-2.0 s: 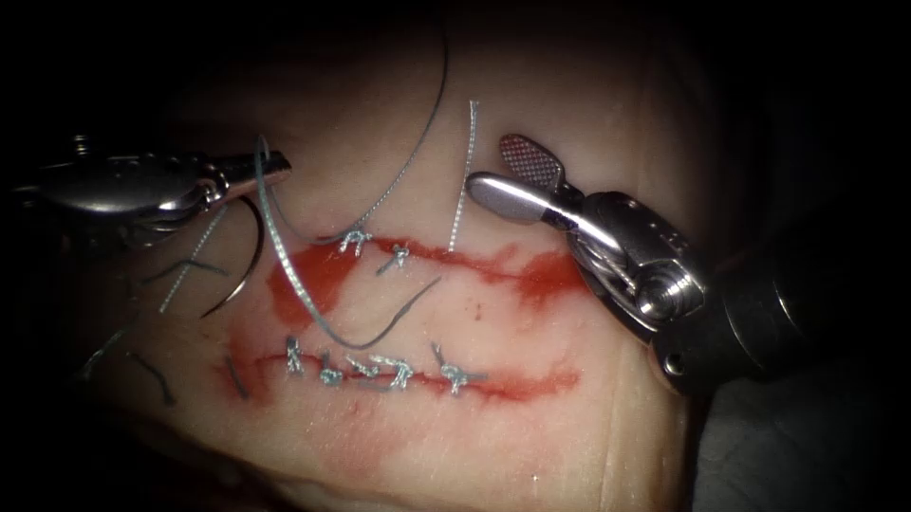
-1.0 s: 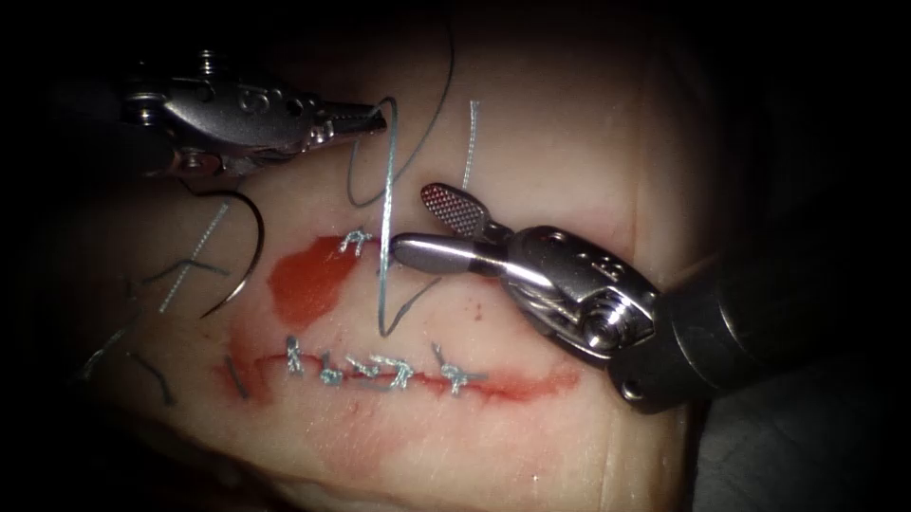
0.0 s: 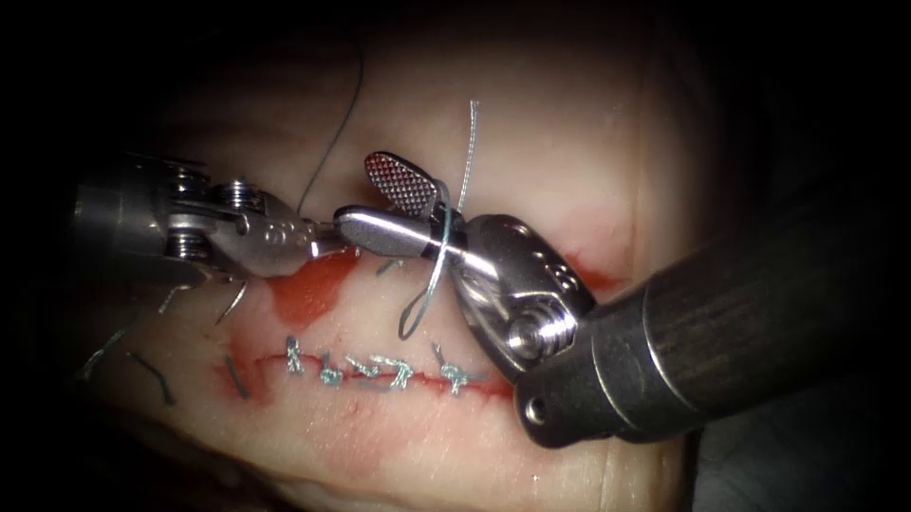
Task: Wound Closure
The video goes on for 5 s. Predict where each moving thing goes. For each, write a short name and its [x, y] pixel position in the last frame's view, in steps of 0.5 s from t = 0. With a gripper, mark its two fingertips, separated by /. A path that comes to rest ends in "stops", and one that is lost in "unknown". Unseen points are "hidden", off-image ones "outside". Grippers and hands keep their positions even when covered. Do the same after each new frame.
teal suture thread: [420, 220] [413, 212] [406, 203] [391, 220] [399, 228] [408, 231] [417, 235] [424, 229] [424, 235] [424, 229] [424, 222]
left gripper: [356, 229]/[356, 240] [348, 205]/[349, 218] [340, 181]/[343, 195] [357, 132]/[359, 145] [390, 148]/[391, 164] [385, 200]/[384, 213] [380, 251]/[377, 262] [380, 280]/[379, 292] [399, 253]/[397, 266] [390, 236]/[393, 249] [400, 232]/[403, 244]
right gripper: [335, 219]/[369, 156] [349, 204]/[389, 145] [363, 189]/[408, 134] [305, 229]/[343, 161] [286, 304]/[305, 232] [317, 302]/[323, 234] [347, 299]/[341, 236] [339, 245]/[350, 195] [372, 201]/[441, 186] [414, 182]/[490, 178] [415, 151]/[489, 148]

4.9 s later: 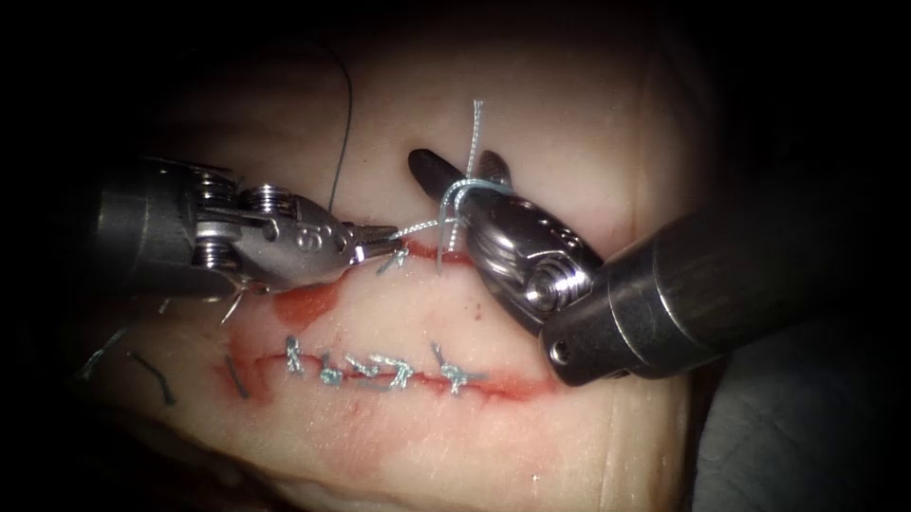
teal suture thread: [424, 222] [424, 220] [424, 203] [421, 183] [418, 162] [425, 153] [449, 160] [460, 165] [462, 167] stops
curved suture needle: [231, 252] [231, 252] [231, 252] [229, 253] [228, 255] [226, 257] [223, 259] [220, 262] [218, 265] stops
left gripper: [399, 232]/[401, 243] [404, 233]/[407, 246] [399, 228]/[400, 240] [392, 155]/[393, 166] [385, 83]/[387, 93] [382, 40]/[383, 48] outside outside outside outside outside
right gripper: [413, 154]/[487, 151] [426, 139]/[498, 139] [443, 132]/[455, 129] [432, 184]/[442, 179] [422, 235]/[429, 228] [410, 282]/[416, 273] [397, 323]/[401, 313] [390, 337]/[395, 326] [387, 332]/[393, 321] [383, 331]/[389, 321] [383, 317]/[398, 290]

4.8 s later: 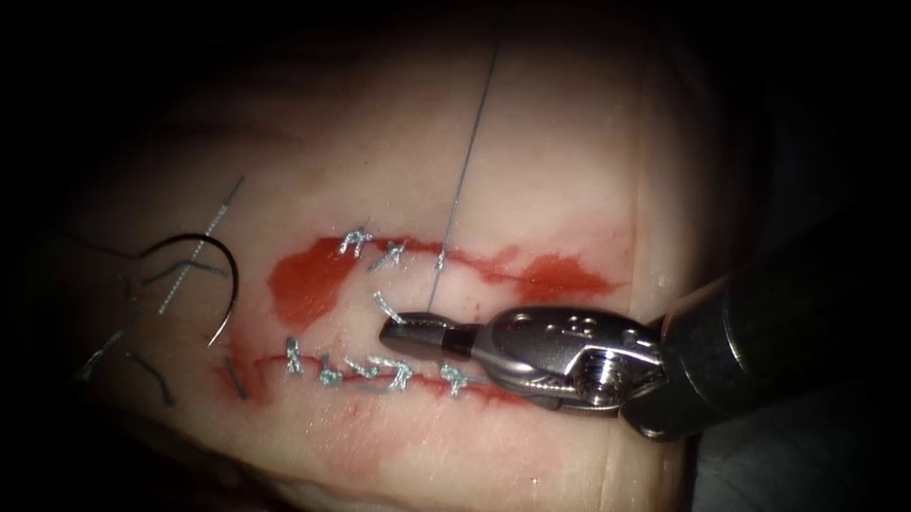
teal suture thread: [463, 168] [473, 170] [469, 183] [455, 204] [444, 221] [446, 224] [447, 227] [443, 233] [438, 239] [433, 248] [429, 261]
curved suture needle: [216, 267] [213, 271] [211, 275] [209, 279] [207, 282] [205, 286] stops
left gripper: outside outside outside outside [392, 230]/[389, 240] [417, 198]/[414, 208] [442, 166]/[438, 176] [447, 158]/[443, 168] stops
right gripper: [379, 336]/[384, 324] [390, 288]/[419, 238] [392, 238]/[430, 176] [389, 185]/[424, 129] [388, 155]/[417, 103] [397, 210]/[401, 153] [407, 265]/[385, 203] [424, 293]/[389, 239] [444, 313]/[399, 271] [456, 331]/[411, 304] [440, 332]/[428, 327]

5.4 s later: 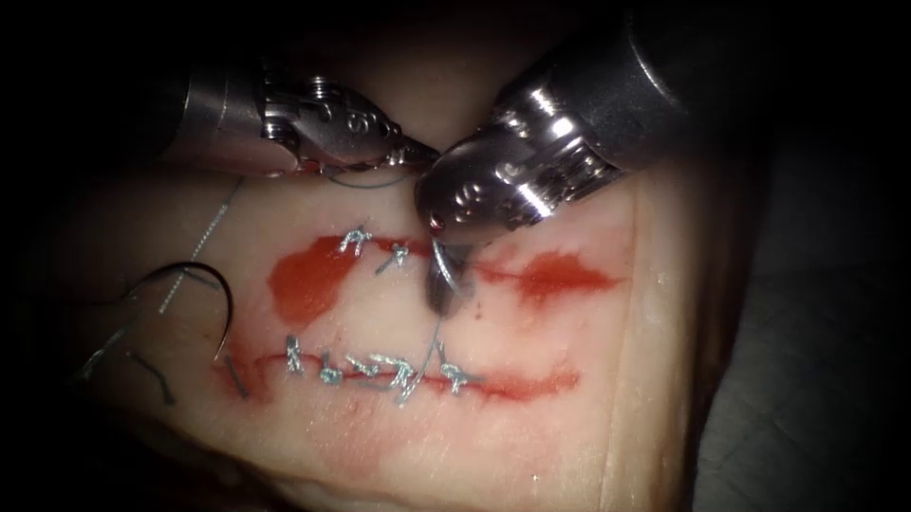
teal suture thread: [437, 252] [438, 249] [420, 259] [421, 240] [420, 233] [408, 246] [393, 271] [357, 308] [327, 331] [297, 336] [296, 340]
left gripper: [444, 155]/[440, 166] [441, 158]/[437, 169] [441, 159]/[437, 170] [431, 173]/[427, 183] [403, 245]/[398, 256] [367, 350]/[362, 361] [323, 411]/[317, 421] [240, 437]/[233, 448] [179, 451]/[172, 461] outside outside
right gripper: [446, 316]/[434, 311] [491, 329]/[419, 289] [454, 335]/[427, 319] [445, 302]/[436, 297] [446, 254]/[438, 248] [441, 213]/[436, 204] [419, 201]/[416, 191] [425, 198]/[424, 188] [467, 225]/[466, 215] [477, 216]/[475, 208] [469, 222]/[467, 213]

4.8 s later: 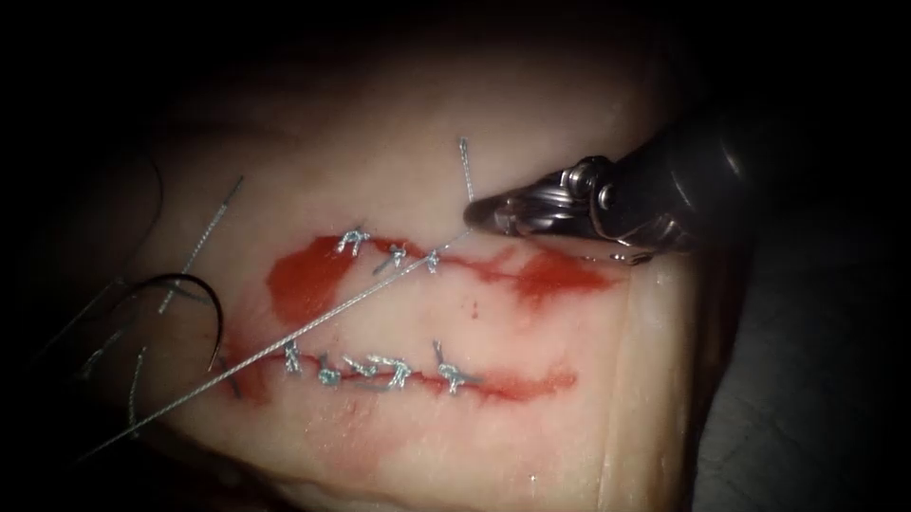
teal suture thread: [292, 338] [302, 343] [320, 351] [344, 351] [352, 347] [356, 344] [370, 324] [349, 270] [414, 164] [431, 171] [439, 201]
left gripper: outside outside outside outside outside outside outside [134, 229]/[131, 240] [289, 112]/[288, 124] [353, 140]/[349, 152] [375, 201]/[370, 211]
right gripper: [467, 220]/[465, 212] [471, 223]/[470, 215] [488, 216]/[487, 208] [492, 186]/[492, 178] [489, 177]/[489, 169] [485, 172]/[485, 164] [464, 156]/[467, 146] [480, 90]/[484, 81] [414, 162]/[448, 131] [369, 214]/[396, 164] [347, 228]/[367, 171]

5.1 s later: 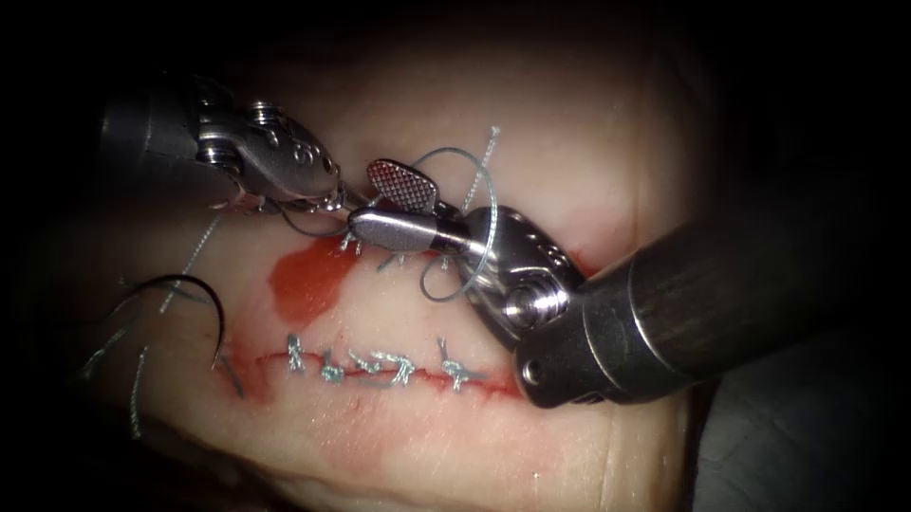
teal suture thread: [441, 206] [441, 212] [441, 218] [441, 218] [442, 220] [444, 226] [442, 213] [436, 174] [444, 156] [448, 169] [450, 178]
left gripper: [374, 212]/[369, 222] [389, 233]/[384, 242] [404, 255]/[399, 263] [400, 245]/[395, 254] [399, 241]/[393, 250] [399, 240]/[394, 250] [393, 213]/[387, 223] [383, 97]/[379, 107] [427, 13]/[423, 21] outside outside
right gripper: [349, 222]/[370, 165] [369, 166]/[411, 134] [390, 110]/[453, 102] [414, 132]/[476, 142] [425, 145]/[486, 164] [430, 152]/[480, 166] [460, 157]/[468, 153] [456, 188]/[465, 183] [438, 238]/[446, 230] [424, 293]/[429, 284] [419, 319]/[424, 309]

